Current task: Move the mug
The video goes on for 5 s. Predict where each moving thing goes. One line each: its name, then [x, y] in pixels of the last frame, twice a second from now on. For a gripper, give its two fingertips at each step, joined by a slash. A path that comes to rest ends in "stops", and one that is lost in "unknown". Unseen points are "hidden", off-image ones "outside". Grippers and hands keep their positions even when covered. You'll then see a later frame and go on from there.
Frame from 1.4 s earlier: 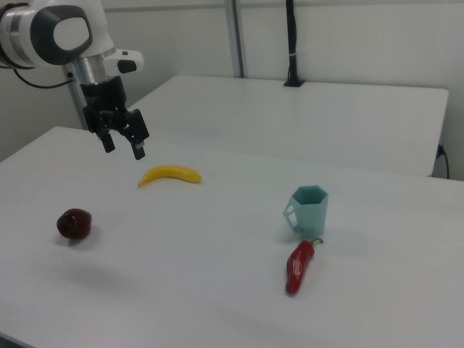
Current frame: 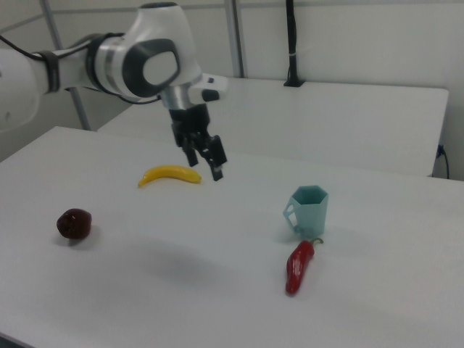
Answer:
light blue hexagonal mug: [307, 212] [307, 212] [308, 211] [310, 211] [311, 210] [296, 208] [242, 208] [187, 209] [171, 213] [169, 217] [169, 219]
gripper: [218, 179]/[196, 166] [267, 205]/[247, 188] [294, 221]/[277, 203] [299, 231]/[287, 218] [297, 226]/[292, 221] [296, 220]/[291, 216] [243, 209]/[237, 206] [175, 220]/[169, 219] [161, 229]/[155, 227] [161, 238]/[149, 235] [152, 211]/[128, 209]

